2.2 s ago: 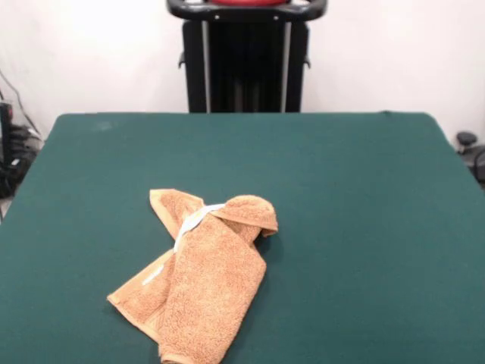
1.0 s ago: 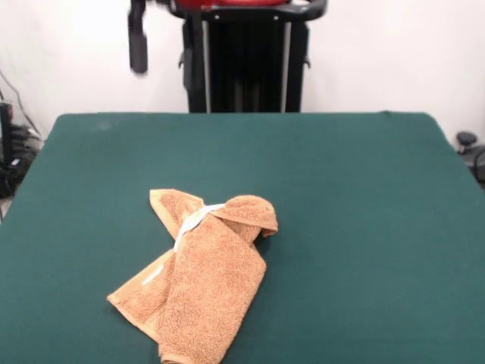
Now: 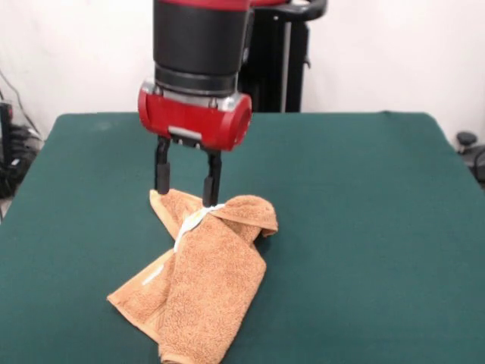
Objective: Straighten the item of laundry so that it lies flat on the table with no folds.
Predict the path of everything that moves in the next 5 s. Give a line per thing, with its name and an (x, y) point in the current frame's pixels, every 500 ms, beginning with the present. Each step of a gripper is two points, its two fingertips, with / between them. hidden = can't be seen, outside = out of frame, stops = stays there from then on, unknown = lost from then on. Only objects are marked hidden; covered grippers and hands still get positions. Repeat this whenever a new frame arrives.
gripper: (204, 202)/(170, 192) (200, 219)/(169, 209) (220, 221)/(191, 212) (257, 230)/(224, 225) (257, 230)/(221, 237) (258, 228)/(226, 239) (256, 228)/(225, 239) (254, 229)/(224, 240) (247, 215)/(219, 226) (235, 209)/(210, 219) (231, 216)/(207, 227)

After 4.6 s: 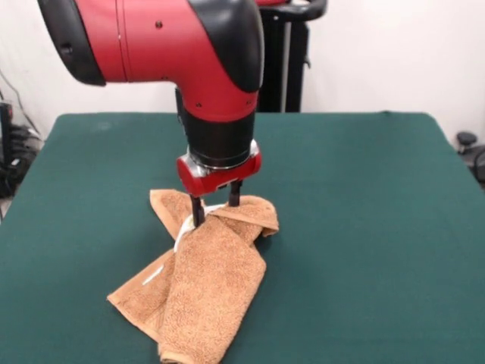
orange towel: (201, 274) (200, 273) (199, 274) (200, 275) (200, 276) (201, 276) (199, 275) (201, 271) (211, 262) (227, 250) (250, 231)
gripper: (233, 210)/(208, 221) (231, 218)/(206, 228) (231, 219)/(206, 229) (231, 225)/(205, 234) (222, 234)/(209, 235) (217, 237)/(214, 237) (216, 234)/(213, 234) (213, 223)/(210, 223) (223, 210)/(220, 210) (231, 192)/(228, 193) (265, 167)/(261, 167)

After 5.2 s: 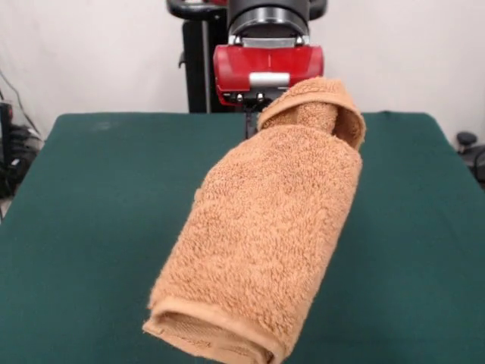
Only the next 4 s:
orange towel: (262, 221) (224, 252) (215, 255) (195, 228) (192, 224) (205, 259) (232, 282) (237, 288) (246, 299)
gripper: (271, 161)/(267, 161) (248, 198)/(244, 198) (240, 218)/(237, 218) (232, 168)/(229, 168) (226, 154)/(222, 154) (226, 205)/(222, 204) (242, 241)/(240, 241) (246, 251)/(244, 250) (253, 264)/(250, 263)

